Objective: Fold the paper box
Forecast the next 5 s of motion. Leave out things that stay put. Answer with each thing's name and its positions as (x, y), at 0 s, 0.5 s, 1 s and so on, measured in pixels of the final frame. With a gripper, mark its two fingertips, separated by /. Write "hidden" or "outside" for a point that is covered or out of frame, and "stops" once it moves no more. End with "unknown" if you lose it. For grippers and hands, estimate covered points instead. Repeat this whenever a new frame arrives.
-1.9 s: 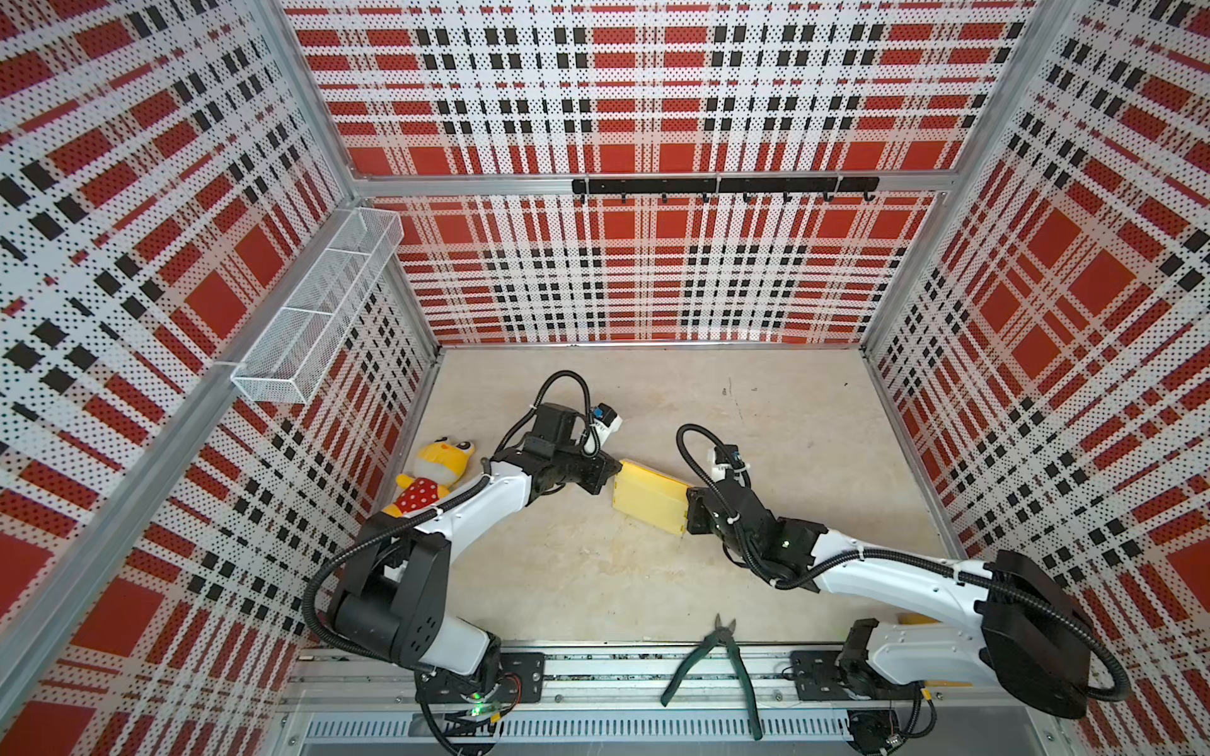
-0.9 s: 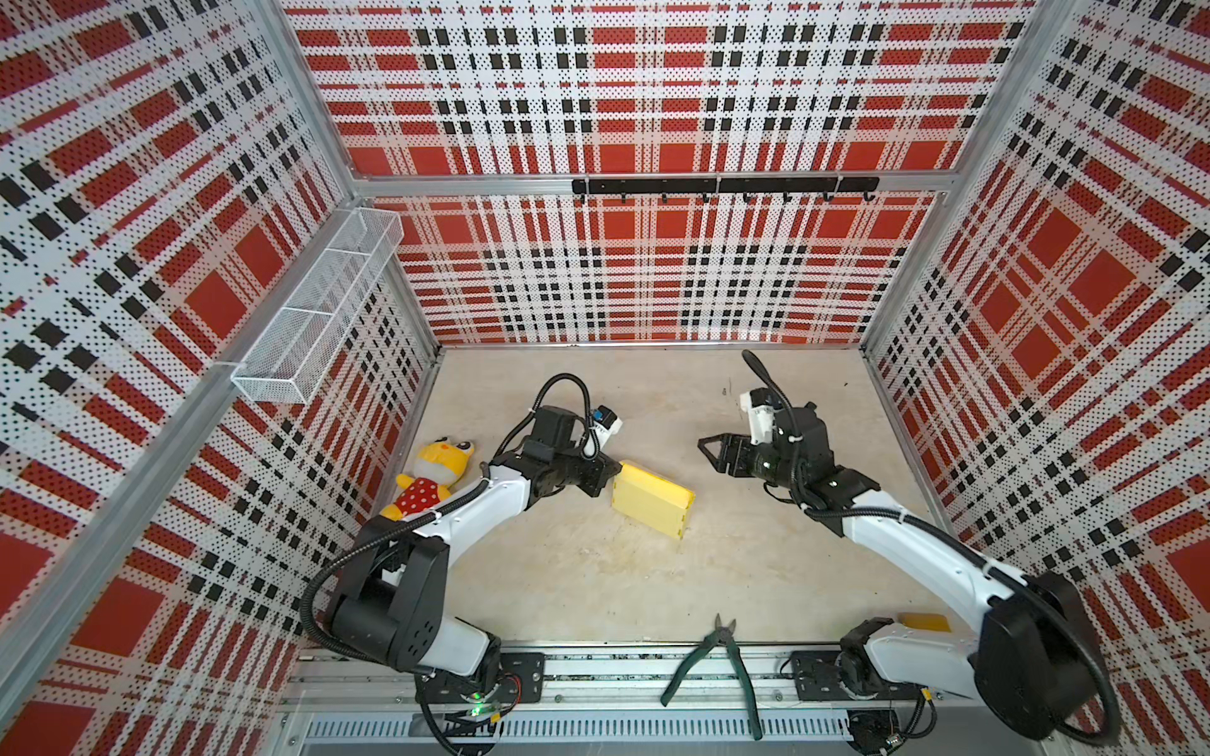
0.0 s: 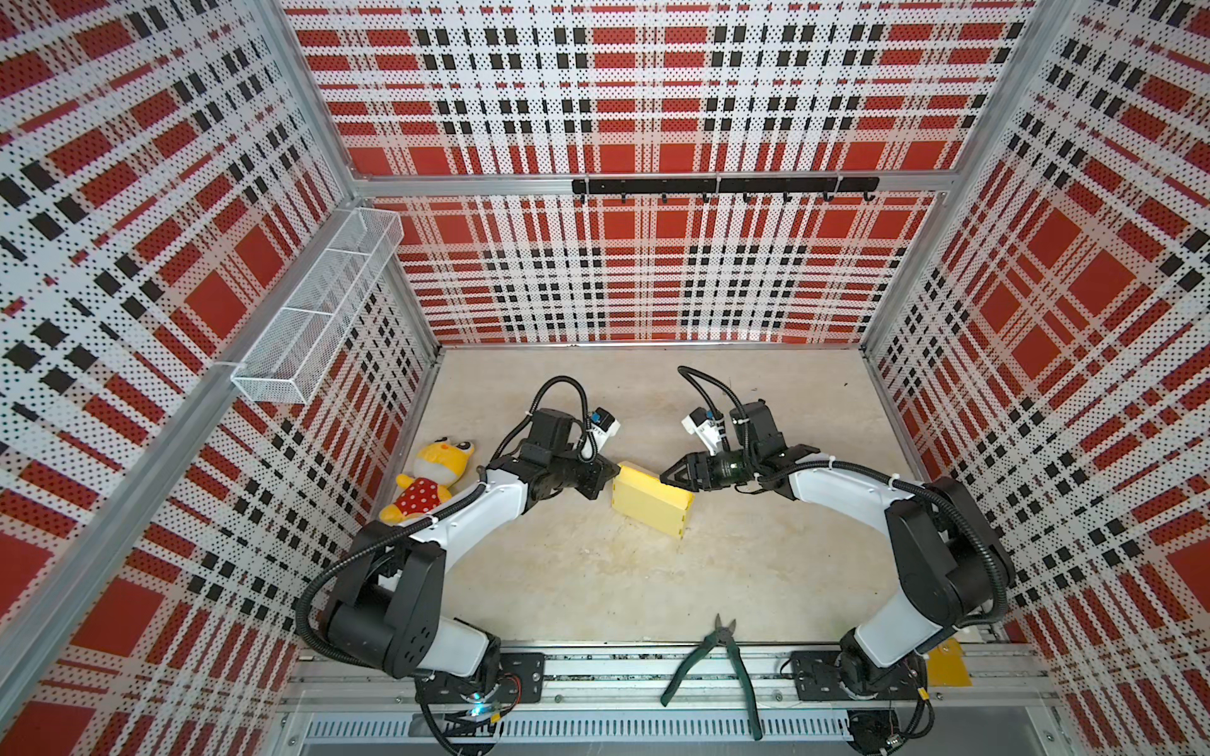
robot's left gripper: (617, 470)/(617, 470) (616, 470)/(616, 470) (614, 470)/(614, 470) (611, 471)/(611, 471) (611, 471)/(611, 471) (607, 469)/(612, 472) (598, 454)/(610, 460) (606, 452)/(621, 453) stops
robot's right gripper: (661, 479)/(674, 479) (657, 487)/(667, 486) (651, 491)/(660, 487) (645, 505)/(662, 497) (640, 511)/(656, 500) (644, 507)/(657, 496) (651, 500)/(664, 488) (651, 498)/(664, 486) (651, 496)/(664, 484) (651, 501)/(666, 487) (653, 507)/(671, 491)

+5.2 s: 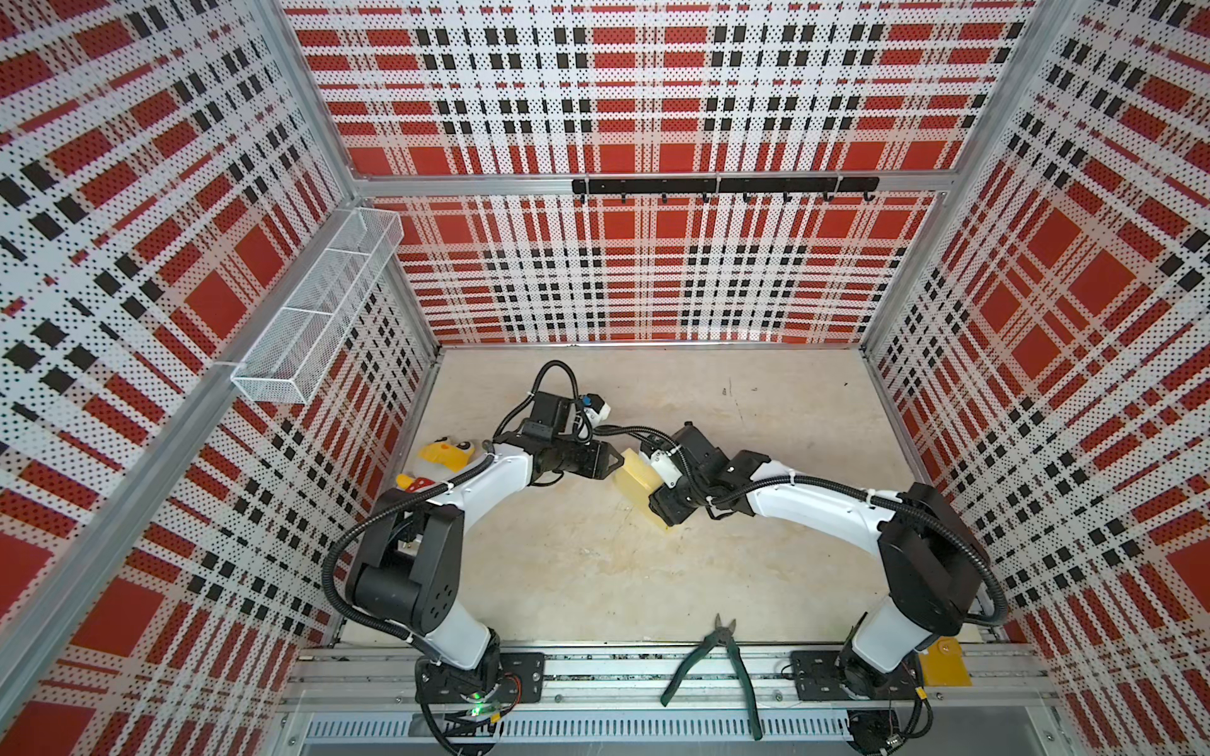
robot's left gripper: (607, 458)/(622, 463) (607, 458)/(623, 462) (608, 457)/(624, 462) (608, 457)/(624, 462) (607, 459)/(623, 464) (608, 461)/(623, 465) (612, 445)/(627, 449) (612, 451)/(627, 455) (613, 450)/(628, 455) (612, 452)/(627, 457) (596, 436)/(614, 441)
robot's right gripper: (653, 506)/(673, 487) (659, 488)/(679, 471) (667, 485)/(667, 485) (668, 498)/(669, 498) (667, 497)/(667, 497) (665, 495)/(665, 495) (665, 495)/(665, 495) (661, 497)/(674, 488) (658, 492)/(680, 473) (664, 496)/(676, 483) (676, 486)/(684, 470)

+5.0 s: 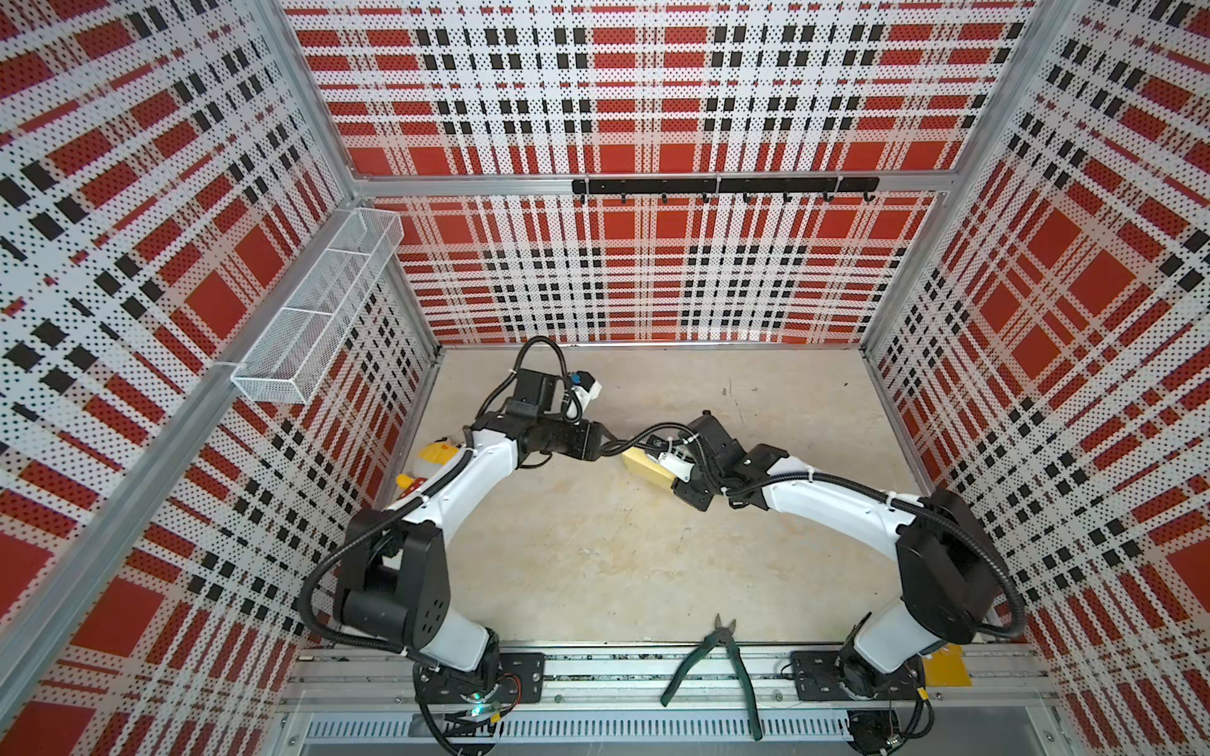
robot's left gripper: (596, 436)/(614, 441) (545, 437)/(565, 437) (544, 429)/(563, 430) (538, 428)/(562, 429) (533, 429)/(560, 429) (530, 429)/(560, 430) (522, 423)/(557, 428) (517, 437)/(555, 446) (523, 436)/(560, 446) (512, 440)/(552, 449) (500, 436)/(543, 441)
robot's right gripper: (676, 486)/(684, 470) (684, 482)/(685, 464) (682, 489)/(678, 460) (675, 508)/(668, 467) (692, 520)/(685, 474) (699, 531)/(693, 484) (712, 486)/(728, 441) (758, 462)/(799, 441) (777, 454)/(823, 447) (790, 444)/(836, 444) (795, 441)/(841, 444)

